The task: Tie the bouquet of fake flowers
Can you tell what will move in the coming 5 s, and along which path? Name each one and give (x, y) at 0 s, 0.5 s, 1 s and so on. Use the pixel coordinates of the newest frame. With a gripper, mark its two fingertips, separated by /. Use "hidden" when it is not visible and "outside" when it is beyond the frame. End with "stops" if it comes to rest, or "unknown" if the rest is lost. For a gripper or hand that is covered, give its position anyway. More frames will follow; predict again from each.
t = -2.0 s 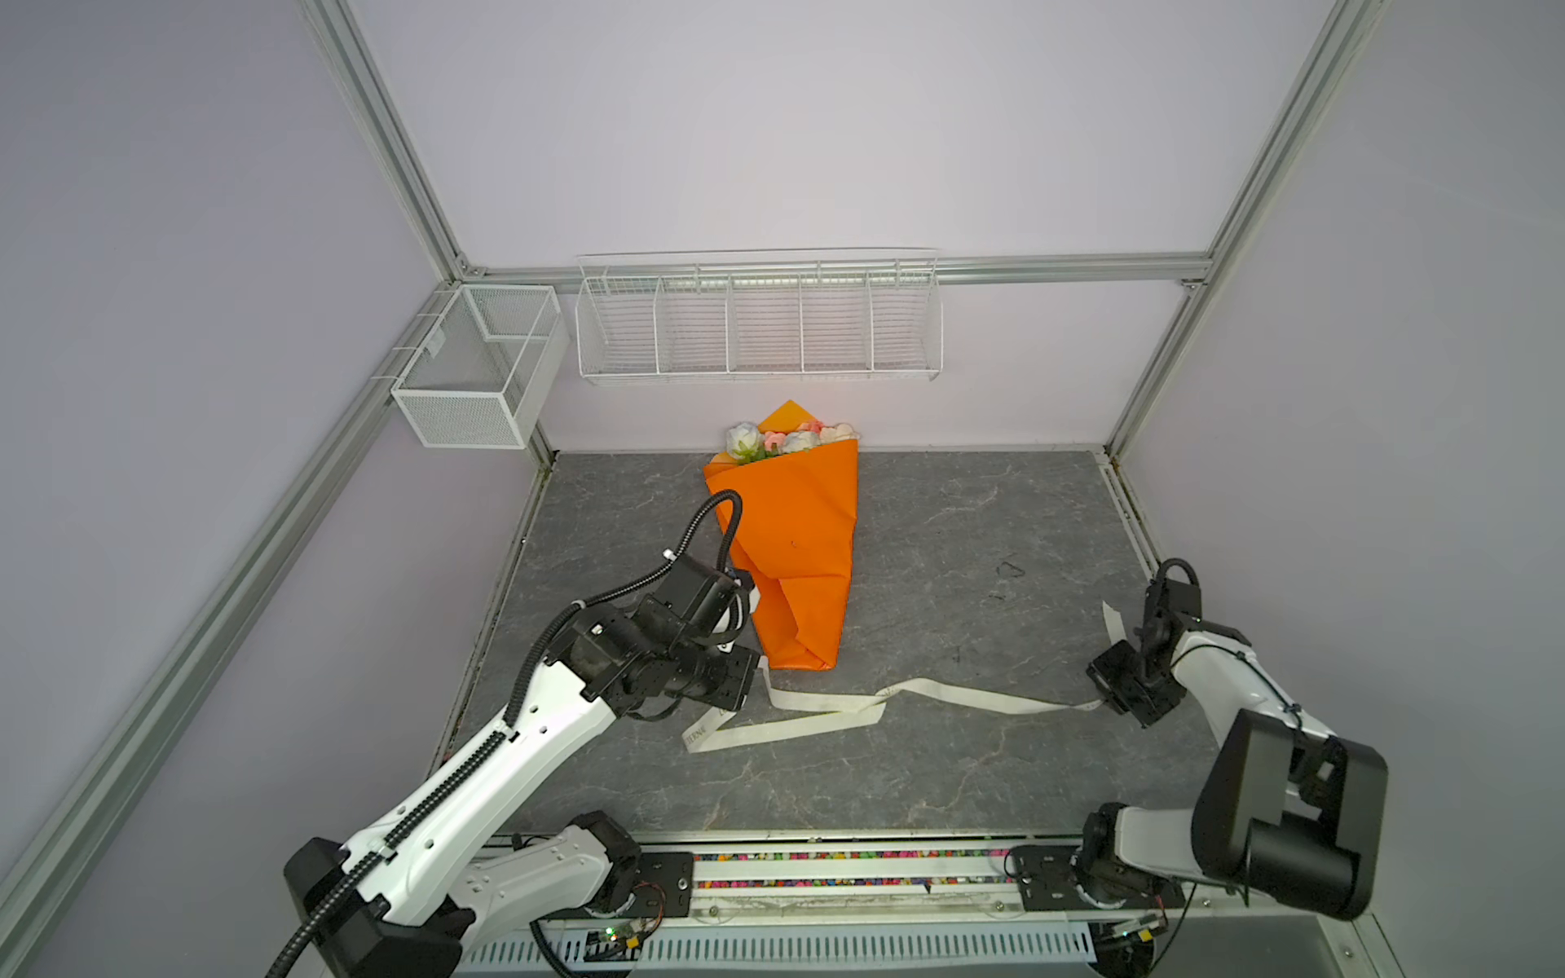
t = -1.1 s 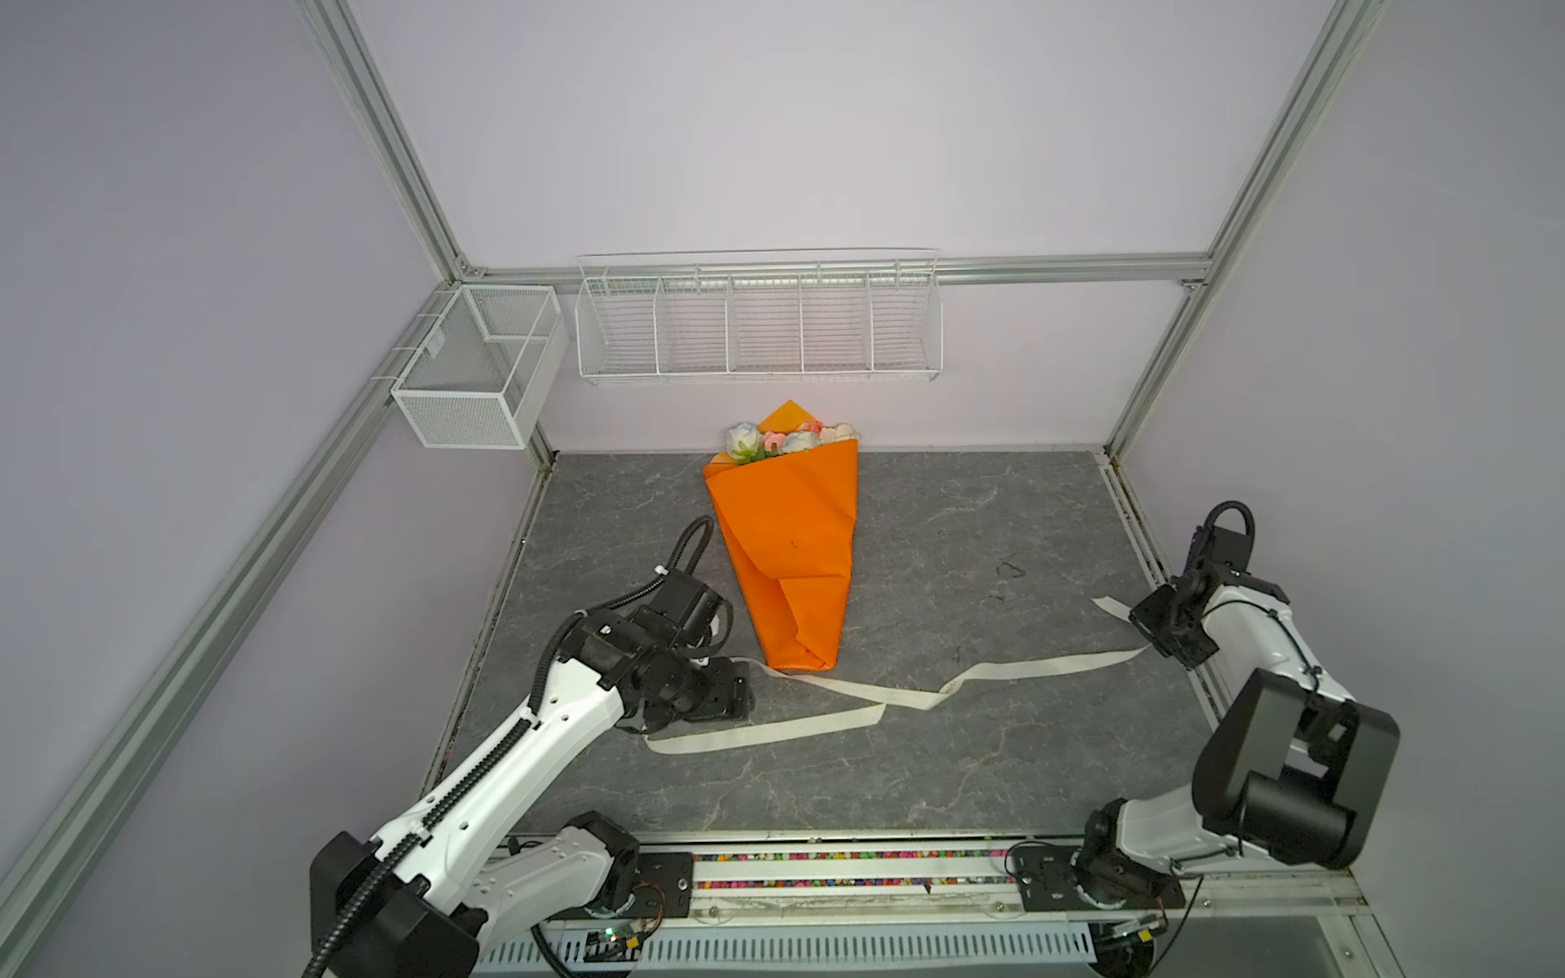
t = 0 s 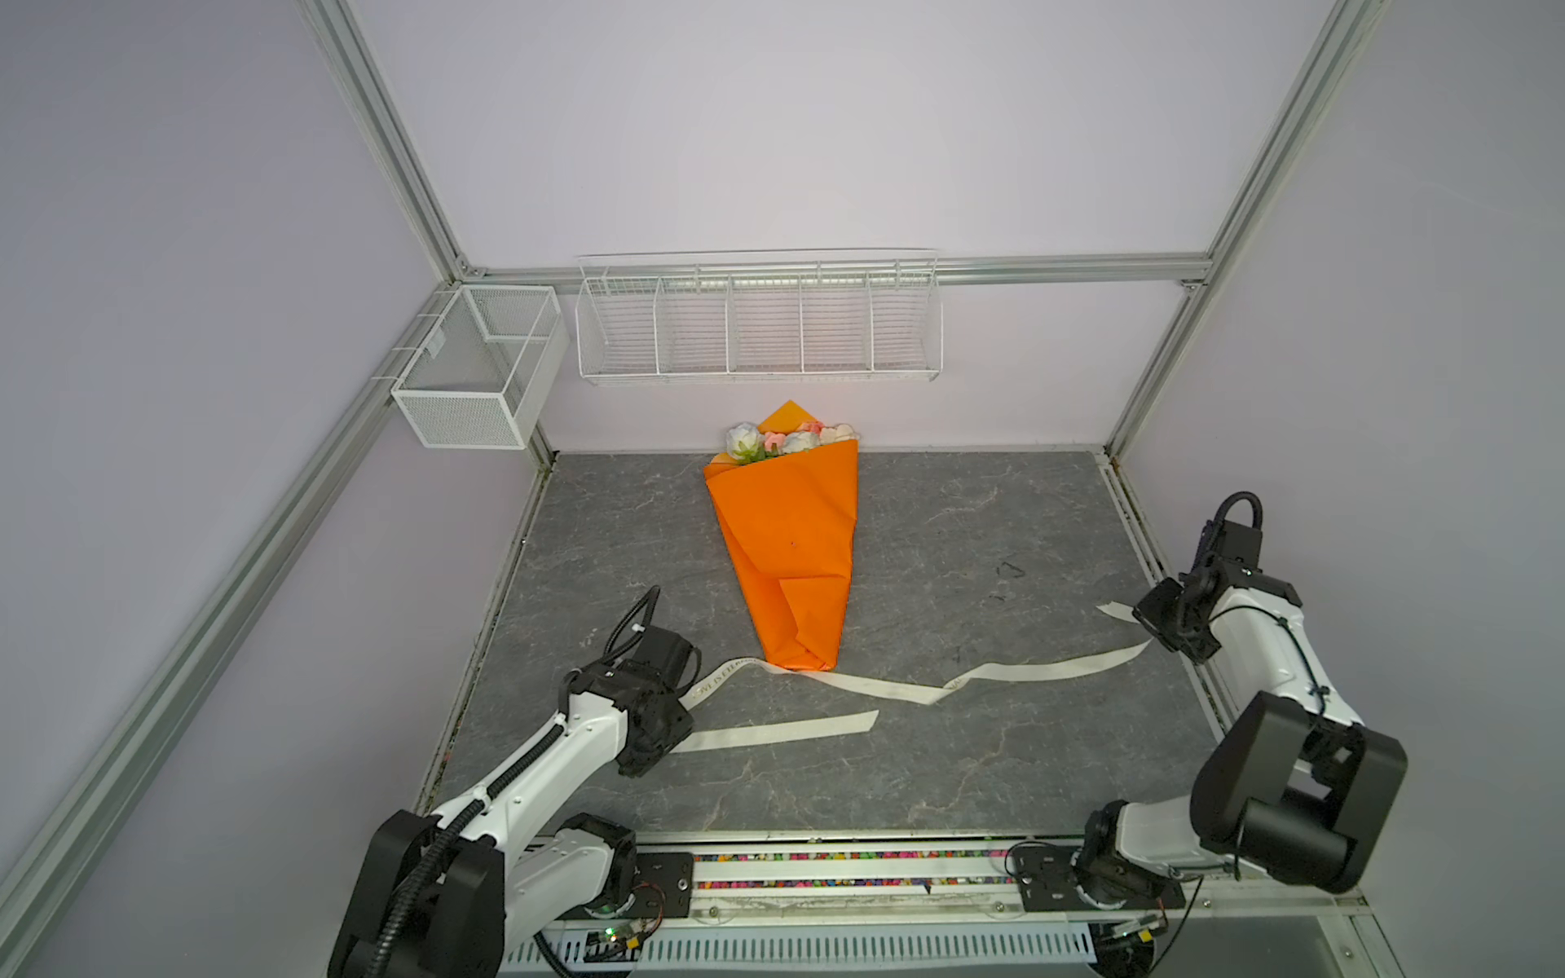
cream ribbon: (875, 687) (873, 687) (874, 687) (868, 685) (842, 651) (842, 669) (849, 699) stops
left gripper: (690, 719)/(668, 748) (687, 721)/(665, 751) (685, 702)/(661, 731) (657, 676)/(636, 704) (574, 639)/(567, 653) (534, 595)/(530, 611) (550, 593)/(537, 620) (587, 640)/(562, 672) (571, 648)/(549, 681) (549, 635)/(532, 664) (519, 615)/(505, 634)
right gripper: (1144, 631)/(1152, 638) (1144, 631)/(1152, 638) (1157, 631)/(1165, 638) (1174, 631)/(1182, 638) (1176, 631)/(1184, 638) (1160, 637)/(1167, 645) (1145, 645)/(1152, 652) (1140, 649)/(1147, 656) (1134, 653)/(1141, 660) (1127, 656)/(1135, 664) (1122, 635)/(1135, 647)

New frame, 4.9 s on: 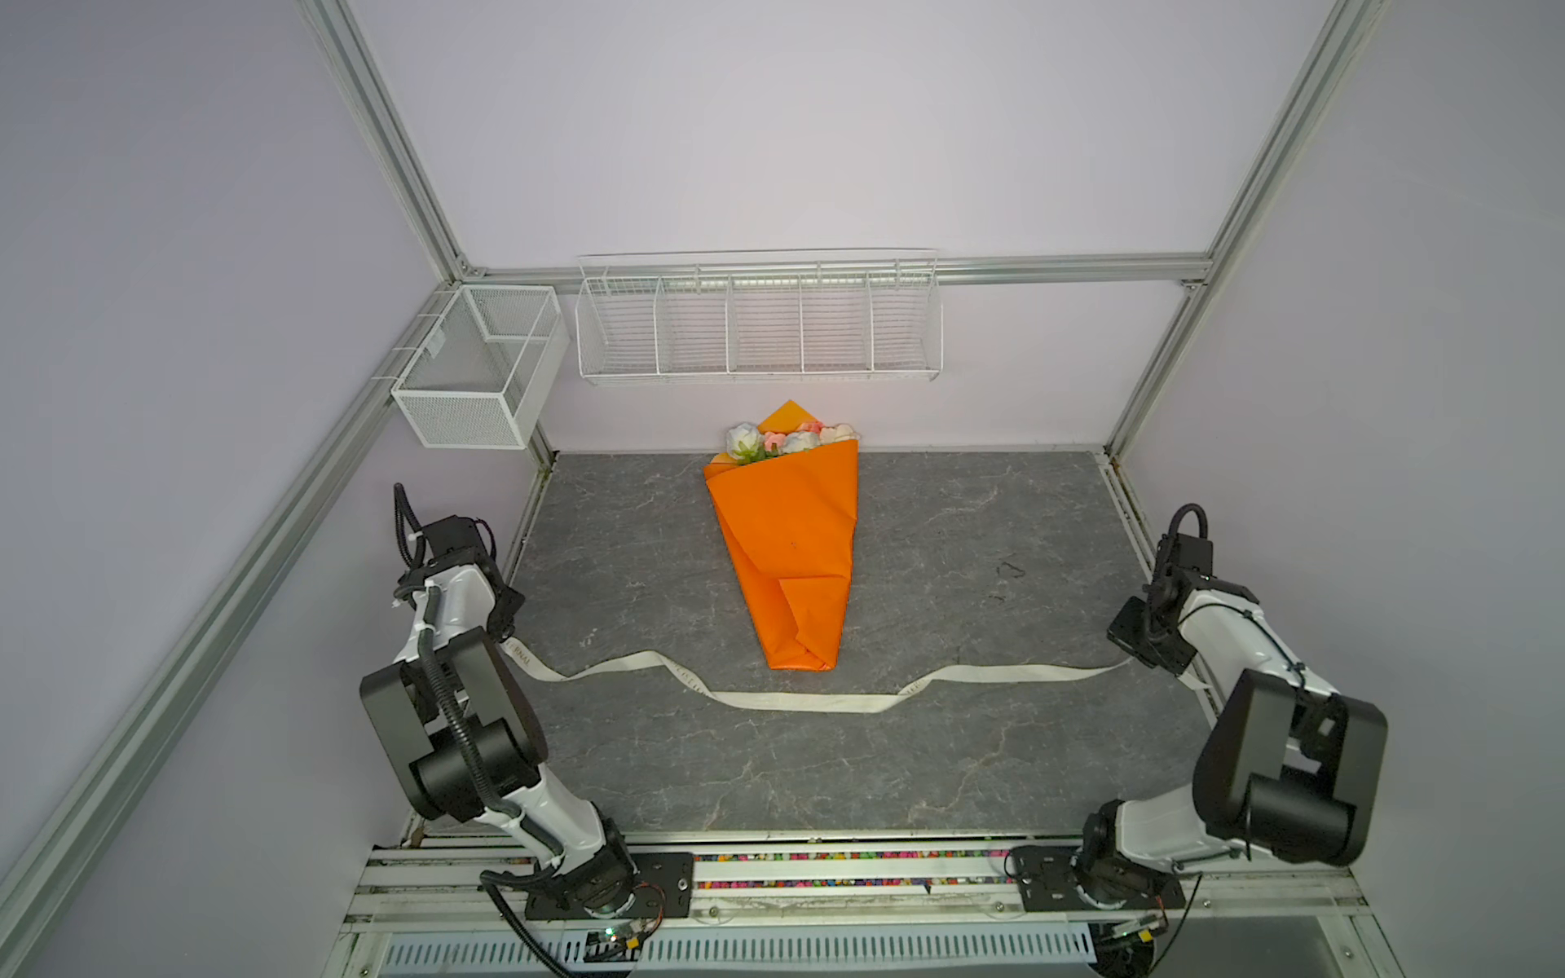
orange-wrapped flower bouquet: (790, 528) (790, 528) (790, 528) (790, 528) (790, 528) (790, 526) (795, 529) (822, 557) (844, 625) (853, 666) (849, 633)
left gripper: (516, 623)/(506, 638) (539, 581)/(513, 617) (700, 535)/(678, 562) (740, 532)/(719, 559) (732, 517)/(715, 542) (746, 508)/(723, 533) (760, 515)/(736, 536) (784, 532)/(760, 552) (804, 586)/(779, 607) (810, 626)/(785, 646) (812, 601)/(787, 625)
right gripper: (1127, 650)/(1135, 658) (1092, 577)/(1126, 604) (934, 547)/(965, 564) (854, 529)/(881, 547) (827, 513)/(855, 535) (810, 506)/(848, 527) (817, 515)/(852, 534) (845, 534)/(882, 552) (874, 592)/(910, 612) (888, 640)/(919, 659) (888, 618)/(917, 637)

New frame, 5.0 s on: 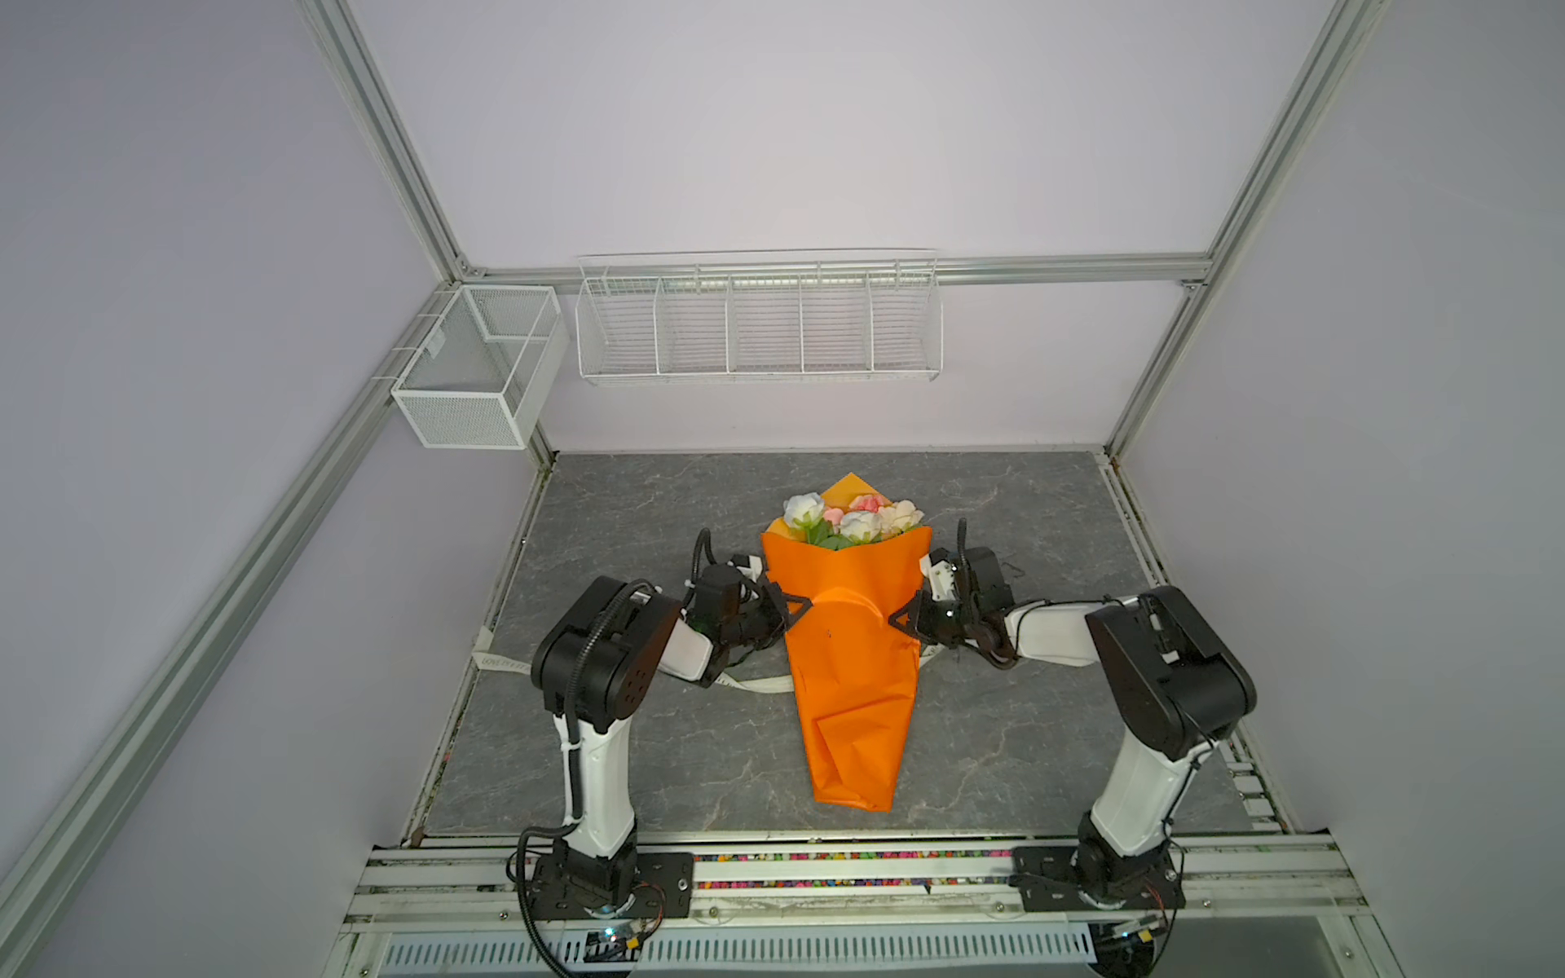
left gripper: (812, 601)/(787, 626) (811, 593)/(786, 618) (809, 585)/(785, 609) (807, 592)/(785, 614) (802, 583)/(780, 605) (802, 591)/(780, 613) (788, 587)/(766, 609) (730, 603)/(715, 632) (669, 640)/(641, 671) (648, 641)/(616, 675) (646, 633)/(616, 669)
right gripper: (888, 619)/(917, 638) (890, 604)/(919, 624) (892, 590)/(922, 610) (893, 601)/(921, 618) (893, 590)/(920, 607) (895, 596)/(922, 613) (915, 587)/(940, 607) (1011, 610)/(1040, 631) (1031, 617)/(1064, 643) (1042, 620)/(1074, 647) (1053, 626)/(1085, 655)

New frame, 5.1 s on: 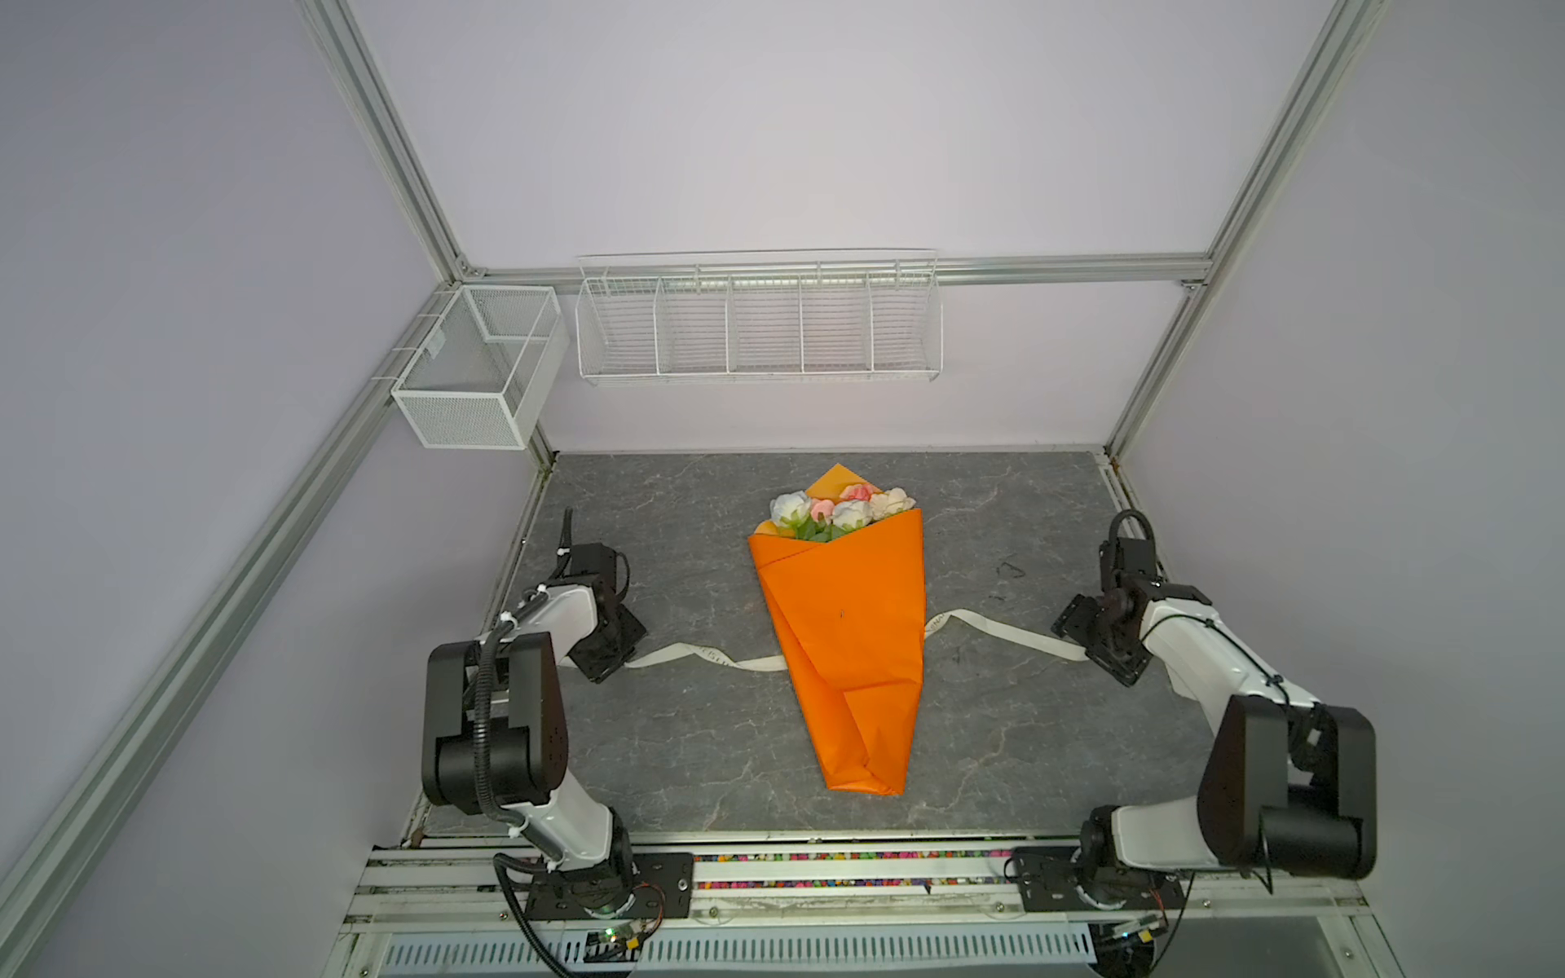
cream ribbon: (844, 655) (849, 653) (852, 639) (841, 618) (800, 601) (800, 624) stops
left gripper: (646, 631)/(616, 667) (646, 614)/(641, 621) (672, 590)/(667, 597) (703, 562)/(697, 571) (717, 563)/(710, 578) (757, 555)/(751, 568) (844, 565)/(838, 574) (881, 593)/(872, 602) (871, 585)/(861, 595) (833, 565)/(819, 578) (830, 579)/(810, 595)
right gripper: (1056, 628)/(1088, 658) (1059, 623)/(1091, 655) (1053, 599)/(1068, 611) (962, 531)/(970, 539) (753, 551)/(761, 561) (788, 600)/(807, 617) (872, 588)/(897, 618) (905, 594)/(927, 627) (876, 598)/(901, 623) (867, 563)/(880, 578) (877, 555)/(883, 566)

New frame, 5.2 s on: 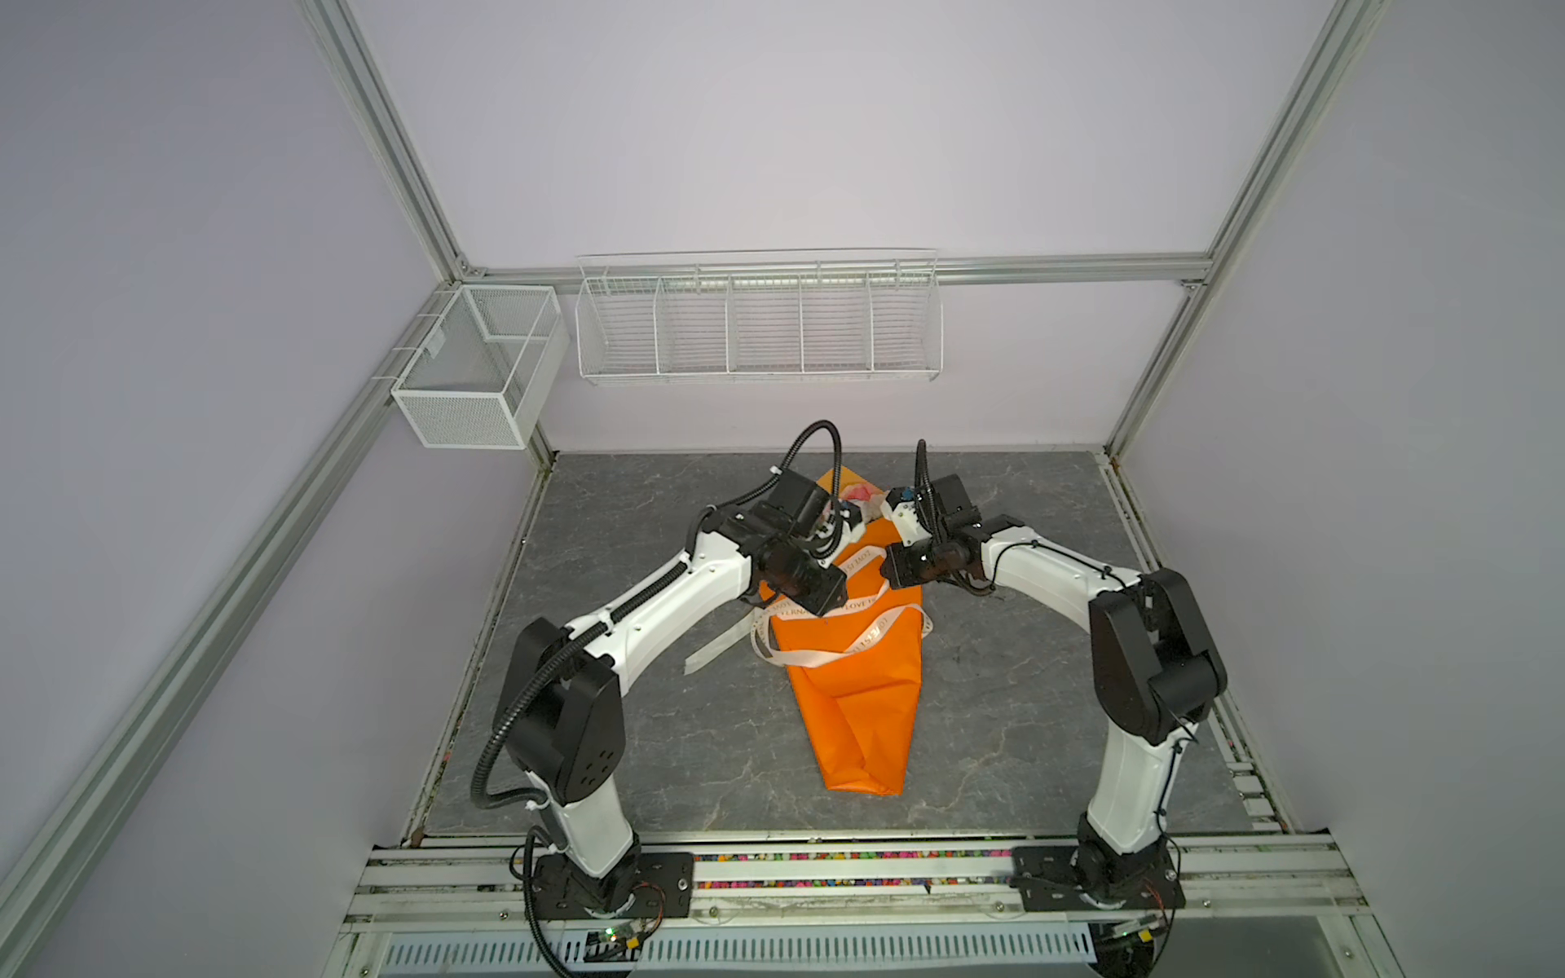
left gripper: (844, 597)/(822, 614) (847, 613)/(826, 629) (850, 629)/(830, 644) (846, 616)/(834, 628) (844, 609)/(832, 620) (841, 597)/(831, 606) (841, 598)/(831, 608) (841, 600)/(831, 610) (840, 615)/(828, 635) (771, 623)/(764, 649) (731, 634)/(720, 653)
right gripper: (883, 562)/(888, 575) (882, 569)/(888, 581) (881, 577)/(888, 587) (875, 584)/(883, 594) (886, 591)/(897, 606) (900, 604)/(919, 623) (874, 623)/(886, 639) (866, 634)/(874, 647) (887, 649)/(895, 661) stops

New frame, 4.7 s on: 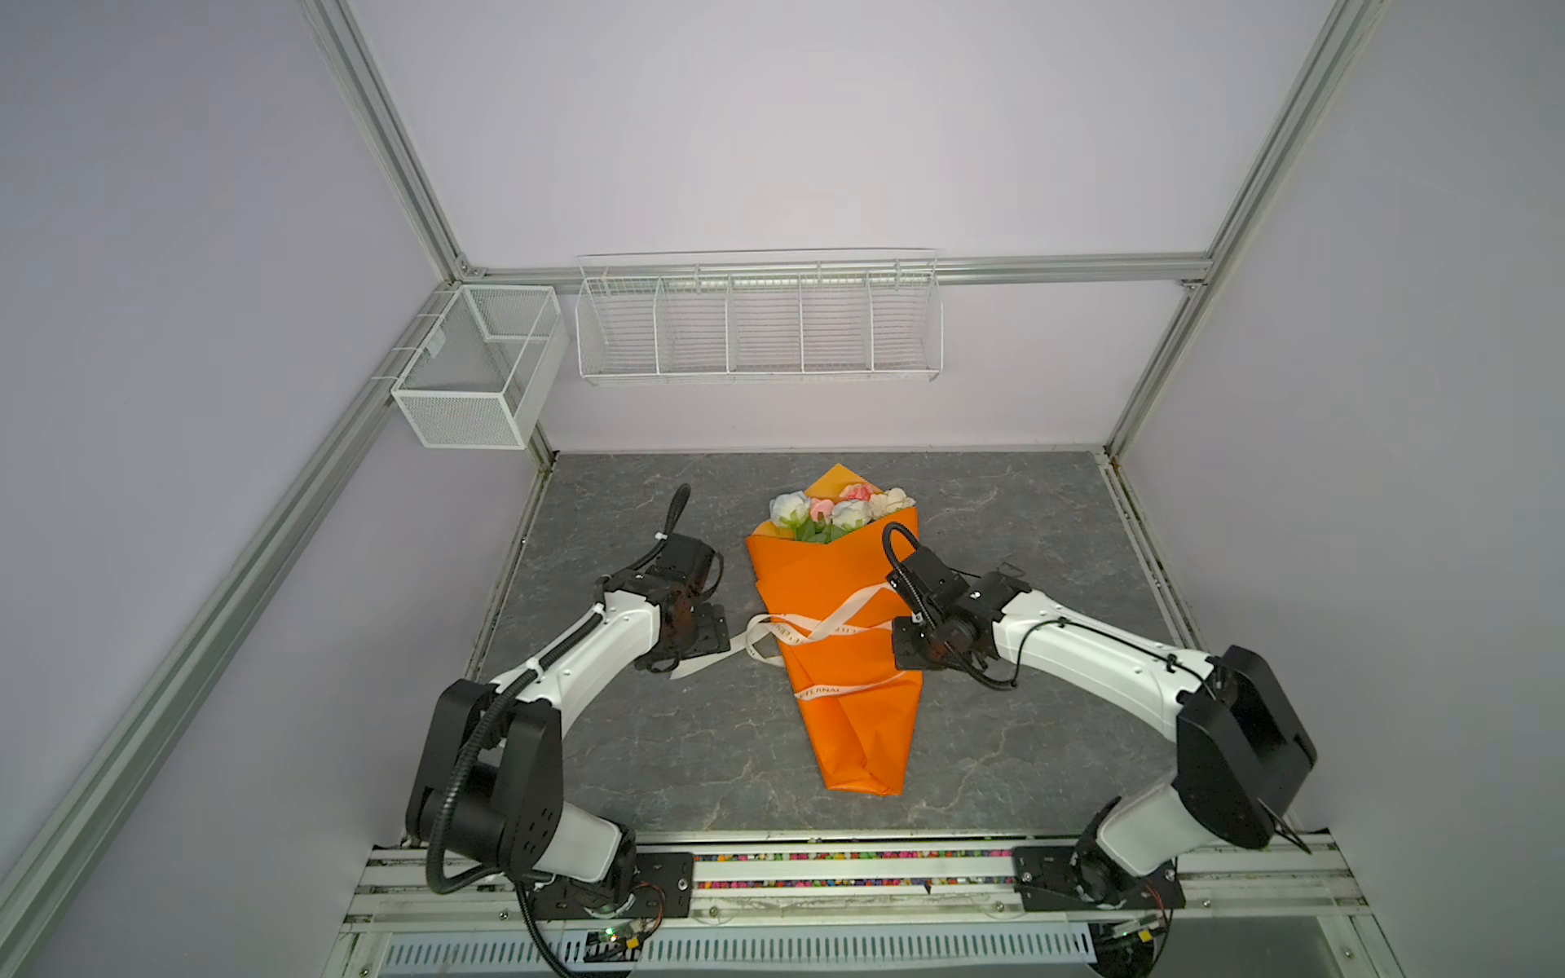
cream ribbon: (819, 633) (819, 633) (820, 633) (826, 633) (841, 631) (850, 632) (847, 627) (842, 626) (857, 637) (866, 654) (871, 660)
left gripper: (729, 628)/(724, 653) (733, 639)/(716, 653) (736, 647)/(710, 652) (732, 644)/(718, 648) (657, 584)/(651, 591) (631, 597)/(628, 607) (592, 622)/(590, 632) (547, 643)/(544, 651) (522, 660)/(520, 669) (510, 681)/(508, 689) (509, 694)/(506, 702)
right gripper: (895, 653)/(902, 665) (896, 654)/(904, 666) (899, 655)/(906, 667) (908, 651)/(916, 663) (982, 633)/(989, 646) (1026, 621)/(1033, 634) (1031, 606)/(1041, 616) (1049, 598)/(1059, 609) (1096, 606)/(1106, 615) (1143, 613)/(1153, 623) (1154, 611)/(1164, 621)

